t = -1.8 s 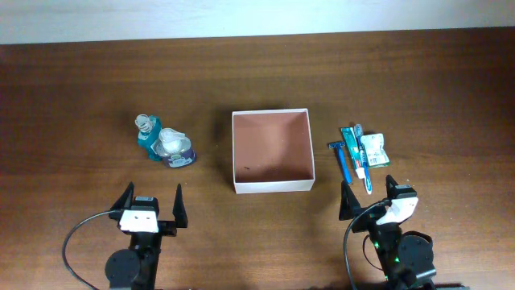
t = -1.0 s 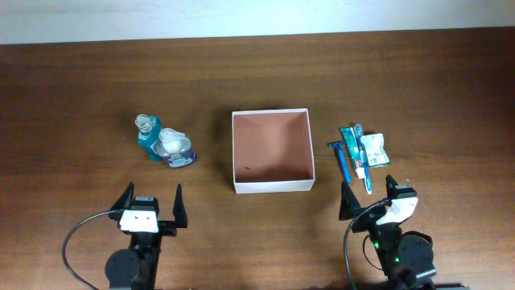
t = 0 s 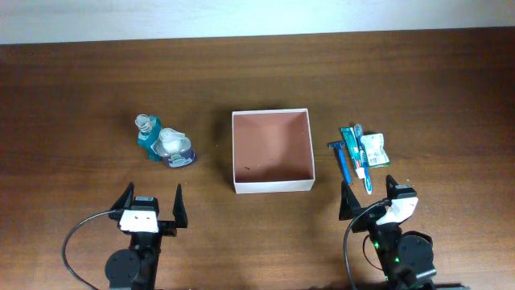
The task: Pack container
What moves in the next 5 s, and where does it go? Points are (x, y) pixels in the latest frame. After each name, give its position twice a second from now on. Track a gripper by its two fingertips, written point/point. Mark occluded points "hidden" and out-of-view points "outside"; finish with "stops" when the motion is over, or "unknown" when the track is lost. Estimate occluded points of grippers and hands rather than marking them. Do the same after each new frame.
robot's left gripper: (135, 183)/(178, 185) (135, 183)/(179, 185) (149, 177)/(192, 187) (125, 152)/(176, 163) (150, 118)/(191, 124) (147, 126)/(187, 124) (124, 115)/(165, 109) (125, 119)/(160, 112) (138, 123)/(158, 119) (143, 122)/(154, 120) (138, 115)/(149, 113)

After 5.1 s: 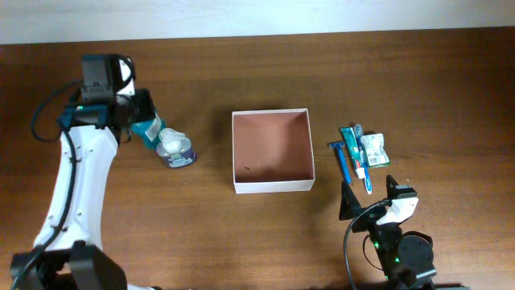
teal mouthwash bottle: (147, 126) (152, 92) (202, 94) (251, 102) (256, 106) (252, 114) (249, 119) (247, 123) stops
robot's left gripper: (134, 107)/(146, 105) (124, 66)/(137, 64) (176, 55)/(188, 58) (249, 72)/(259, 82) (255, 78)/(264, 85) (252, 88)/(261, 94) (248, 94)/(257, 100) (244, 94)/(261, 104) (243, 76)/(263, 90) (227, 92)/(247, 104) (229, 97)/(245, 107)

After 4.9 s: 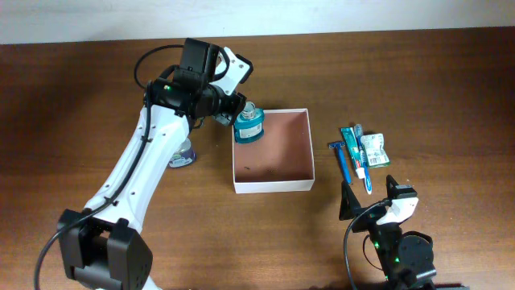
robot's left gripper: (228, 96)/(244, 106) (235, 103)/(254, 117) (237, 99)/(255, 116) (240, 97)/(257, 113) (245, 105)/(254, 113) (246, 103)/(253, 110) (253, 104)/(259, 112) (253, 105)/(259, 114) (252, 107)/(259, 118) (248, 103)/(261, 123) (241, 79)/(260, 96)

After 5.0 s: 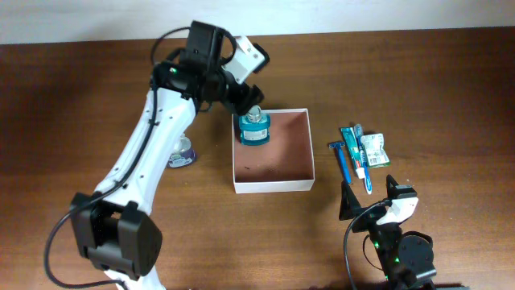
robot's left gripper: (241, 79)/(260, 96) (167, 106)/(203, 112) (153, 129)/(193, 130) (156, 137)/(186, 131) (159, 137)/(185, 133) (157, 138)/(193, 137) (164, 141)/(189, 141) (157, 142)/(179, 140) (154, 142)/(184, 142) (161, 140)/(189, 146) (150, 139)/(179, 143)

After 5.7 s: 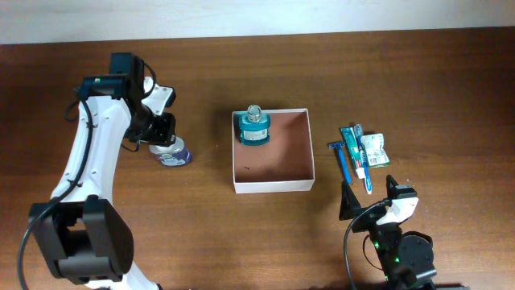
purple soap pump bottle: (169, 147) (172, 147) (216, 133) (230, 141) (251, 135) (256, 140) (254, 141) (252, 140) (250, 153) (251, 154) (255, 155)
robot's left gripper: (159, 139)/(175, 141) (161, 131)/(175, 131) (200, 118)/(215, 121) (222, 111)/(238, 116) (235, 109)/(250, 115) (247, 113)/(262, 119) (246, 115)/(261, 121) (240, 117)/(256, 121) (240, 130)/(254, 134) (238, 137)/(256, 141) (232, 137)/(269, 145)

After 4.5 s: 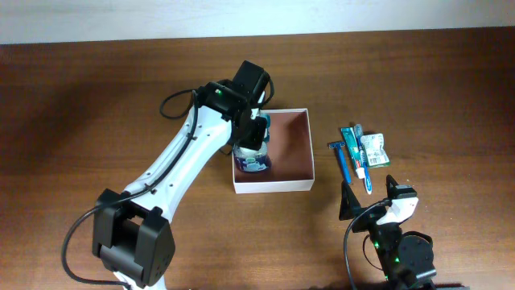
purple soap pump bottle: (251, 154) (255, 155) (259, 155) (262, 156) stops
robot's left gripper: (238, 137)/(256, 141) (232, 137)/(269, 145) (237, 138)/(274, 145) (239, 135)/(277, 142) (249, 138)/(286, 147) (247, 136)/(285, 145) (249, 125)/(287, 134) (156, 93)/(202, 91) (142, 93)/(189, 89) stops
robot's right gripper: (345, 182)/(383, 178) (345, 182)/(383, 178) (345, 182)/(383, 178) (345, 182)/(383, 178) (345, 182)/(383, 178) (345, 182)/(383, 178) (345, 182)/(383, 178) (345, 182)/(383, 178) (345, 182)/(383, 178) (346, 181)/(384, 177) (370, 178)/(417, 179)

